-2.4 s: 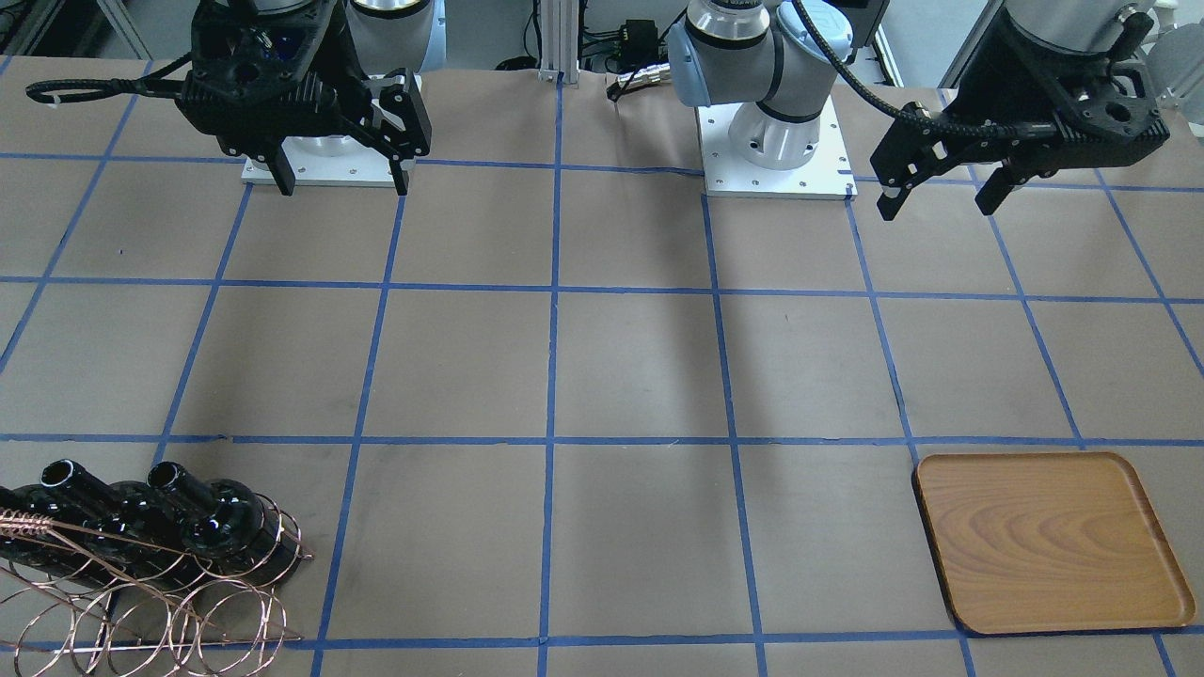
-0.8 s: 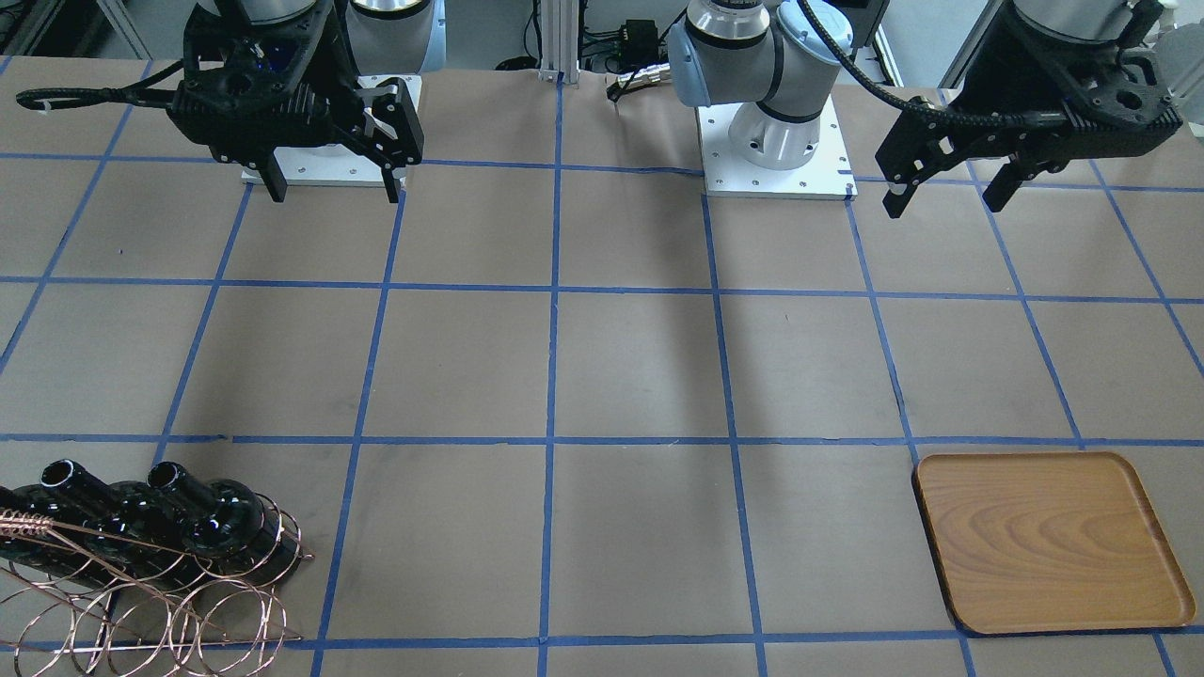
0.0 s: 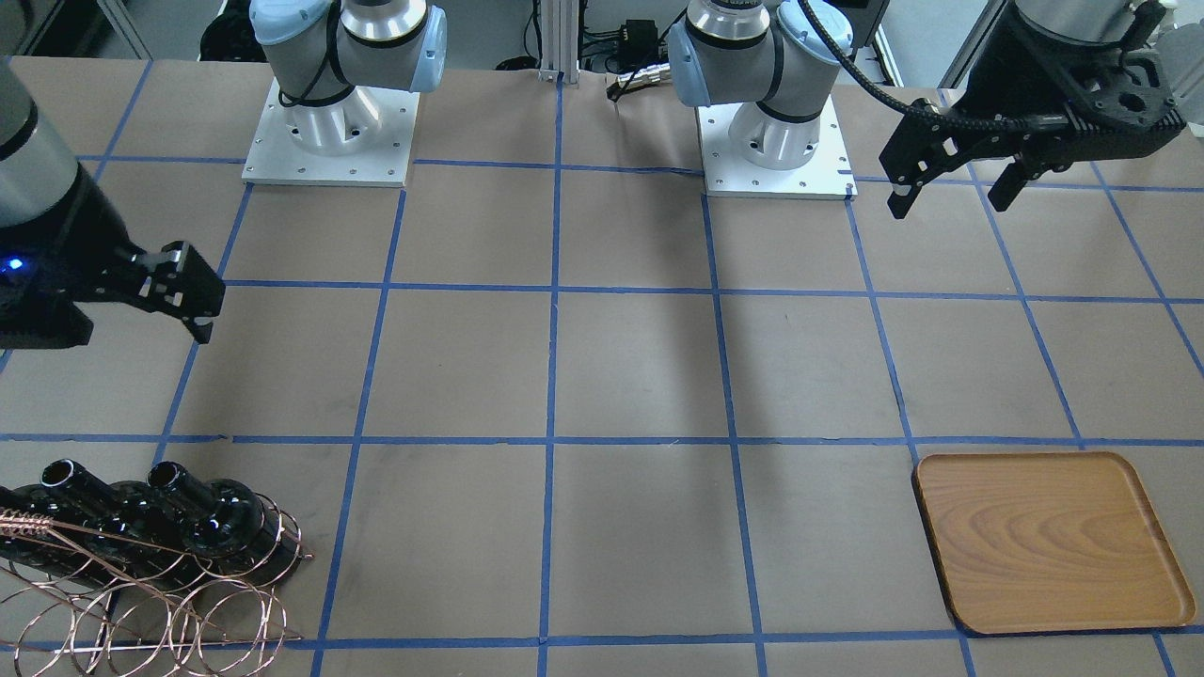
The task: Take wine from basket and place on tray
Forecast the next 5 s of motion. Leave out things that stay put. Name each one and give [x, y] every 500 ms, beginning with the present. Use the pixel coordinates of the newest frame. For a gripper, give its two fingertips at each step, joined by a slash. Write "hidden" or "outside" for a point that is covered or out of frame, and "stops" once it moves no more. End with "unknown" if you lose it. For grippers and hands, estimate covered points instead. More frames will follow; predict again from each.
dark wine bottle: [120, 515] [120, 515] [120, 515] [120, 515] [115, 509] [107, 498] [174, 407] [246, 321] [395, 314] [490, 322] [585, 330]
robot's left gripper: [991, 206]/[898, 213] [984, 212]/[893, 219] [979, 210]/[887, 214] [985, 230]/[891, 231] [1003, 227]/[905, 229] [1007, 213]/[908, 216] [1007, 205]/[908, 208] [1000, 197]/[902, 199] [1003, 195]/[906, 198] [1002, 192]/[906, 195] [1031, 205]/[938, 206]
robot's right gripper: [206, 329]/[93, 329] [125, 421]/[8, 422] [127, 463]/[19, 466] [133, 480]/[41, 483] [114, 484]/[74, 485] [70, 455]/[28, 455] [50, 314]/[3, 312] [218, 253]/[181, 248] [407, 259]/[375, 251] [532, 285]/[503, 276] [617, 284]/[589, 275]

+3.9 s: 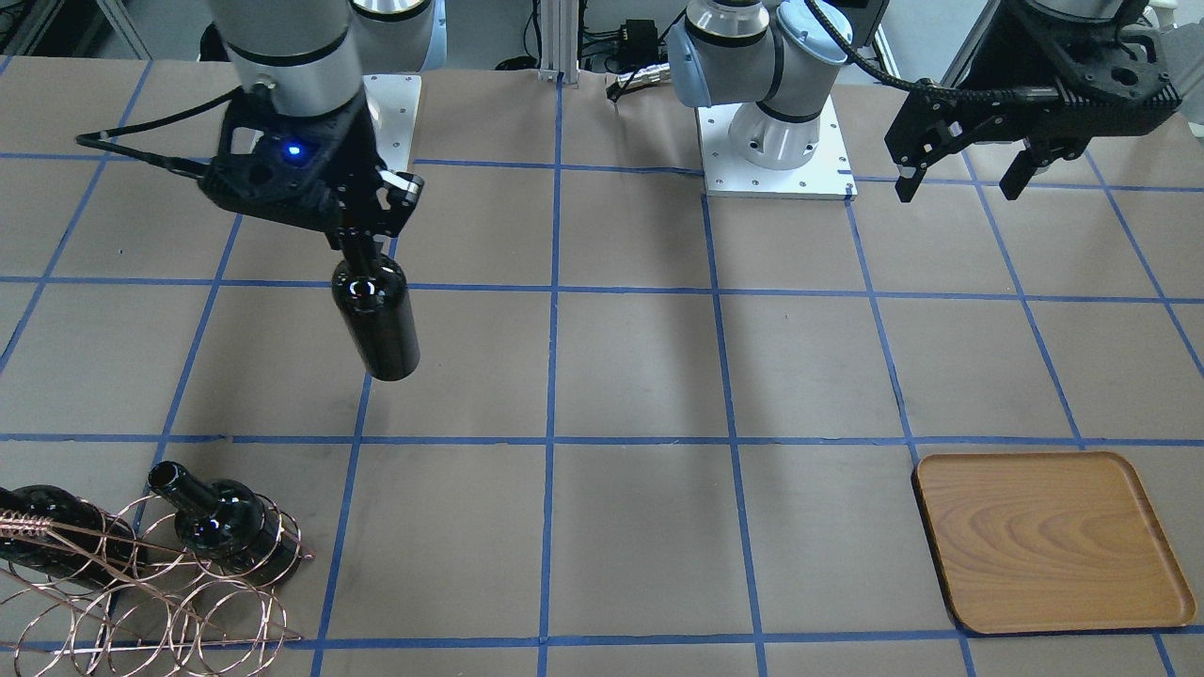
dark wine bottle: [374, 312] [469, 320] [564, 328] [659, 336] [685, 338] [702, 338] stops
robot's left gripper: [1003, 194]/[906, 197] [1001, 191]/[905, 194] [1024, 204]/[930, 206] [1040, 208]/[947, 208] [1040, 210]/[946, 210] [1039, 212]/[946, 211] [1037, 210]/[944, 210] [1021, 207]/[929, 204] [925, 194]/[831, 188] [820, 215]/[733, 207] [788, 237]/[706, 228]
robot's right gripper: [372, 251]/[339, 244] [507, 281]/[478, 273] [602, 286]/[573, 278] [681, 279]/[654, 271] [723, 279]/[697, 271] [727, 281]/[699, 272] [746, 279]/[681, 260] [679, 236]/[593, 215] [491, 212]/[395, 197] [315, 177]/[207, 175] [267, 201]/[149, 198]

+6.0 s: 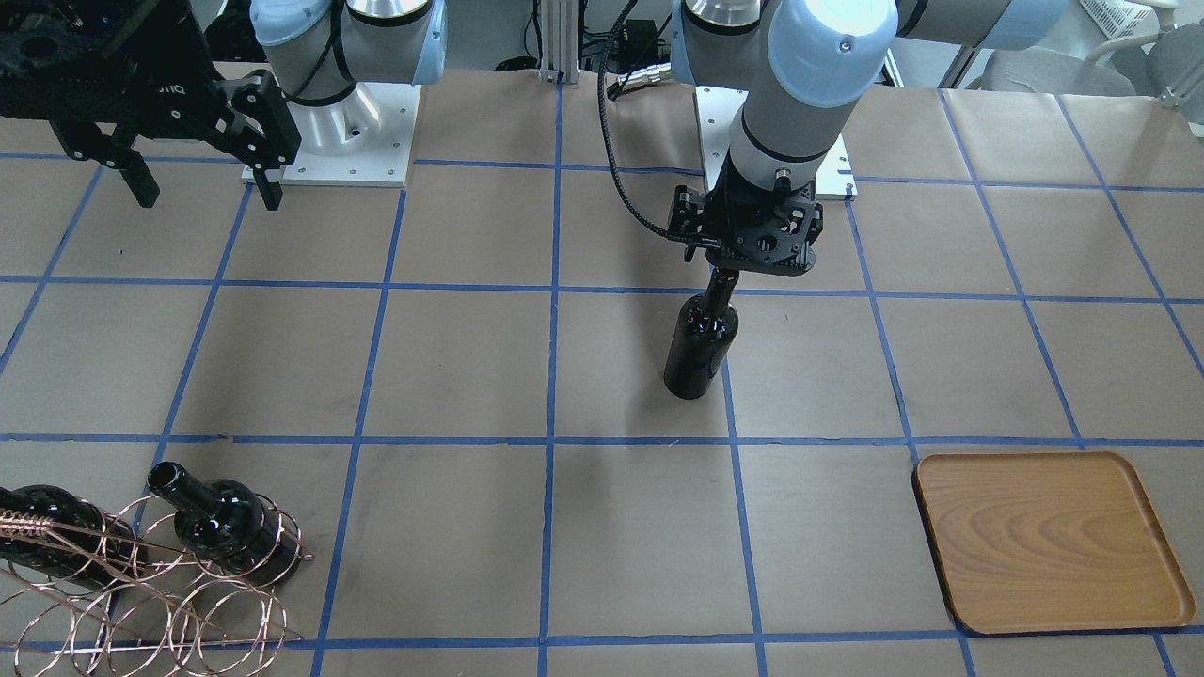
dark wine bottle: [702, 338] [702, 338] [702, 338] [702, 338] [702, 338] [702, 338] [702, 338] [714, 340] [751, 343] [845, 374] [967, 418]
robot's left gripper: [758, 263]/[690, 254] [751, 269]/[692, 261] [732, 274]/[706, 271] [721, 273]/[716, 272] [750, 273]/[695, 266] [759, 284]/[690, 275] [752, 283]/[694, 275] [739, 282]/[707, 278] [768, 279]/[739, 277] [895, 292]/[862, 289] [1088, 352]/[1053, 347]
robot's right gripper: [270, 206]/[154, 202] [268, 203]/[151, 199] [265, 202]/[148, 198] [263, 203]/[145, 199] [254, 196]/[134, 190] [250, 192]/[130, 185] [247, 185]/[126, 177] [237, 179]/[114, 168] stops

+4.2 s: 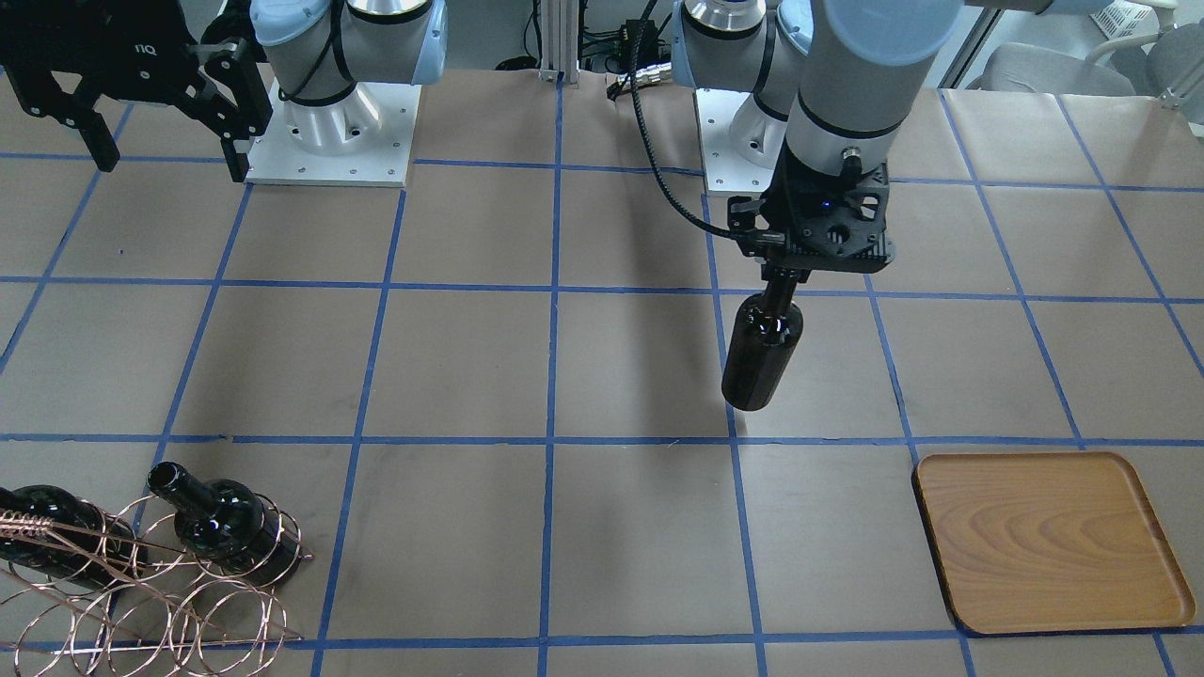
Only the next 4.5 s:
dark wine bottle: [764, 344] [886, 389] [1008, 433] [1077, 470] [1093, 500] [1110, 530] stops
robot's left gripper: [797, 276]/[767, 274] [965, 308]/[930, 305] [1135, 376]/[1100, 371] [1202, 439]/[1168, 433] [1202, 468]/[1171, 462] outside/[1162, 458] outside/[1154, 396] [1136, 335]/[1037, 326] [988, 267]/[887, 259] [921, 228]/[826, 222]

